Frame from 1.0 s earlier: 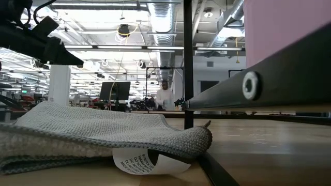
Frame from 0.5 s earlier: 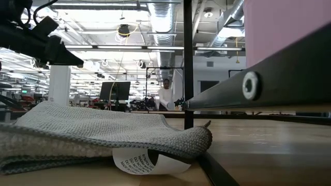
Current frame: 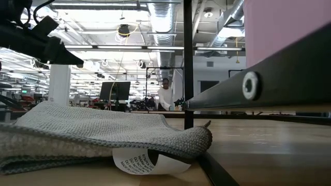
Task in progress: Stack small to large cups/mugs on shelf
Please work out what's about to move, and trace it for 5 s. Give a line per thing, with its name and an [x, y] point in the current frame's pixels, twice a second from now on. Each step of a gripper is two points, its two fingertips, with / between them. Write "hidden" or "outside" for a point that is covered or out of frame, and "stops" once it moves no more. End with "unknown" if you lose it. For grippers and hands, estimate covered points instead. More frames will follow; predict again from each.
robot's left gripper: [79, 63]/[83, 63] [83, 45]/[87, 44] [81, 44]/[87, 44] [84, 58]/[89, 58] [81, 61]/[87, 62] [80, 68]/[86, 69] [80, 69]/[86, 69] [85, 68]/[90, 68] stops
robot's right gripper: [264, 45]/[269, 45] [267, 62]/[271, 62] [269, 63]/[273, 63] [271, 67]/[276, 67] [271, 70]/[276, 70] [272, 74]/[276, 74] [272, 77]/[276, 77] stops

